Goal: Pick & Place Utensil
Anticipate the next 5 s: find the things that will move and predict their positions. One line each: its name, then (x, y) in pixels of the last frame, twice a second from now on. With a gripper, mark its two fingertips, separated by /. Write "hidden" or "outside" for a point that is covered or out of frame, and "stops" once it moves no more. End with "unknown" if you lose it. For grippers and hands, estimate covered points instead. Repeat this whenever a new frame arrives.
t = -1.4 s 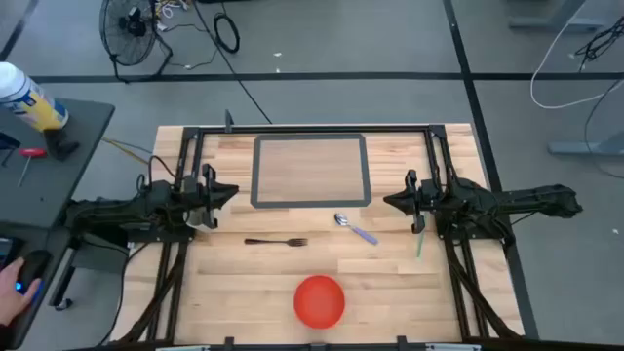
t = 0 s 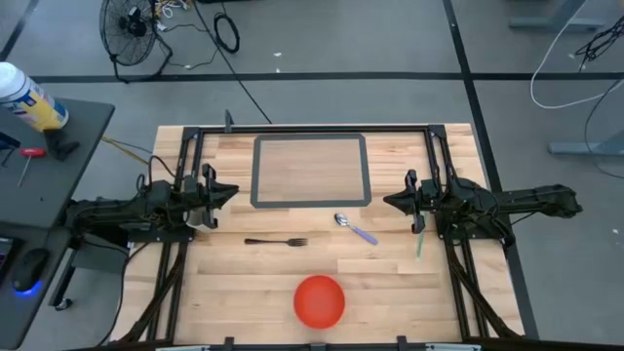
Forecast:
robot's right gripper: (384, 200)/(384, 199) (384, 200)/(384, 199) (384, 197)/(384, 196) (393, 184)/(393, 183) (379, 202)/(379, 201) (348, 231)/(347, 224) (328, 291)/(323, 275) (336, 325)/(329, 312) (340, 324)/(333, 313) (342, 320)/(335, 313) (342, 318)/(338, 314)

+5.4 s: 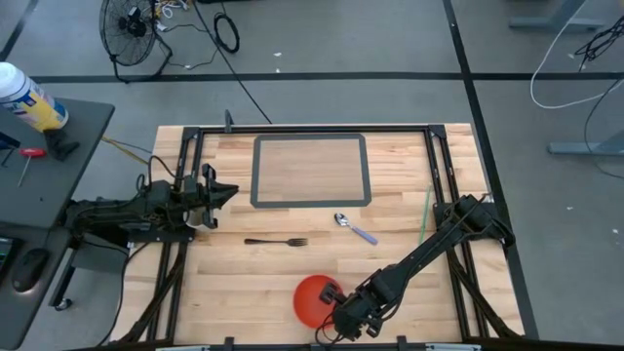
red bowl: (319, 301) (315, 290) (310, 237) (306, 185) (306, 153) (308, 154) stops
robot's right gripper: (339, 319)/(336, 317) (333, 307)/(332, 307) (310, 221)/(310, 220) (303, 173)/(303, 173) (307, 175)/(307, 175) (310, 176)/(310, 175) (308, 177)/(308, 174) (308, 172)/(307, 164) (328, 208)/(328, 198) (356, 237)/(360, 226) (367, 240)/(373, 232)

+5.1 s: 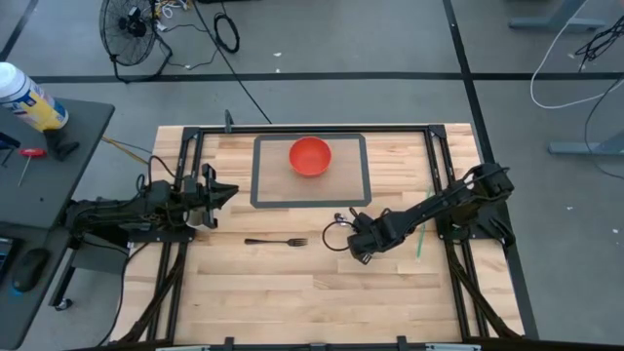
spoon with purple handle: (356, 228) (356, 228) (356, 228) (355, 228) (343, 224) (331, 216) (312, 213) (308, 208) (305, 201) (303, 194) (300, 191)
robot's left gripper: (239, 187)/(239, 189) (239, 187)/(239, 189) (239, 187)/(239, 189) (239, 187)/(239, 189) (238, 186)/(238, 188) (237, 188)/(237, 190) (255, 195)/(255, 196) (271, 193)/(274, 197) (278, 196)/(282, 201) (283, 196)/(286, 202) (285, 194)/(288, 200)
robot's right gripper: (365, 241)/(371, 233) (353, 235)/(357, 229) (352, 234)/(355, 230) (353, 234)/(354, 231) (342, 229)/(343, 226) (332, 218)/(330, 215) (308, 214)/(306, 212) (308, 205)/(306, 203) (312, 204)/(310, 203) (305, 194)/(303, 193) (300, 190)/(298, 188)

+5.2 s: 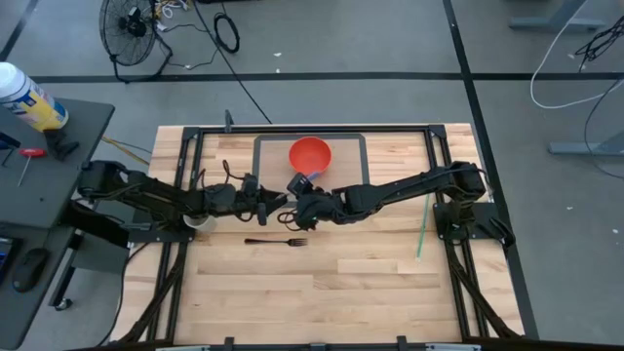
spoon with purple handle: (298, 189) (297, 189) (297, 190) (297, 192) (298, 194) (299, 196) (300, 196) (306, 185) (318, 158) (321, 153) (320, 153)
robot's right gripper: (297, 189)/(295, 187) (297, 188)/(294, 186) (302, 201)/(302, 184) (318, 184)/(328, 172) (312, 190)/(315, 179) (311, 192)/(312, 187) (311, 191)/(312, 190) (319, 181)/(319, 180) (333, 148)/(334, 148) (331, 148)/(331, 148) (327, 149)/(328, 149)

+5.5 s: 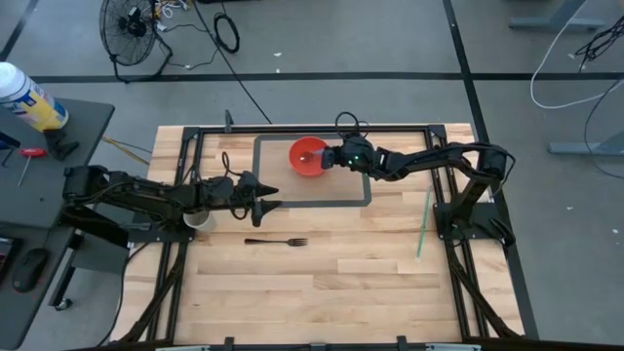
robot's left gripper: (279, 190)/(283, 201) (279, 190)/(283, 201) (279, 191)/(283, 202) (278, 191)/(282, 202) (278, 191)/(282, 202) (278, 191)/(282, 202) (279, 192)/(282, 203) (284, 206)/(285, 221) (286, 232)/(286, 248) (284, 234)/(283, 247) (283, 236)/(283, 242)
robot's right gripper: (325, 148)/(327, 147) (325, 148)/(326, 148) (325, 149)/(326, 149) (326, 151)/(328, 151) (326, 152)/(330, 152) (326, 153)/(333, 152) (331, 145)/(338, 144) (331, 152)/(338, 147) (328, 179)/(333, 172) stops

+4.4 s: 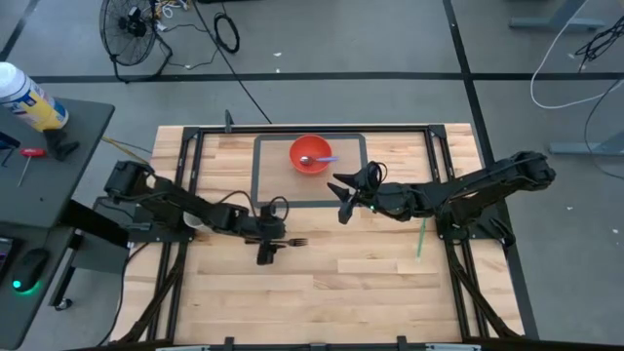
black fork: (277, 242) (277, 242) (277, 238) (278, 234) (283, 228) (291, 231) (296, 228) (302, 222) (304, 221) (303, 217) (305, 214)
robot's left gripper: (284, 233)/(284, 247) (283, 235)/(283, 243) (282, 238)/(282, 239) (287, 234)/(287, 235) (290, 224)/(290, 225) (297, 232)/(296, 233) (307, 230)/(306, 231) (312, 226)/(311, 227) (315, 226)/(314, 227) (313, 219)/(312, 221) (270, 194)/(272, 208)
robot's right gripper: (327, 183)/(333, 175) (328, 183)/(333, 175) (326, 189)/(331, 179) (322, 223)/(323, 212) (317, 222)/(320, 214) (317, 230)/(319, 223) (320, 235)/(322, 226) (318, 235)/(320, 228) (319, 232)/(320, 228) (318, 228)/(318, 228) (319, 221)/(319, 221)

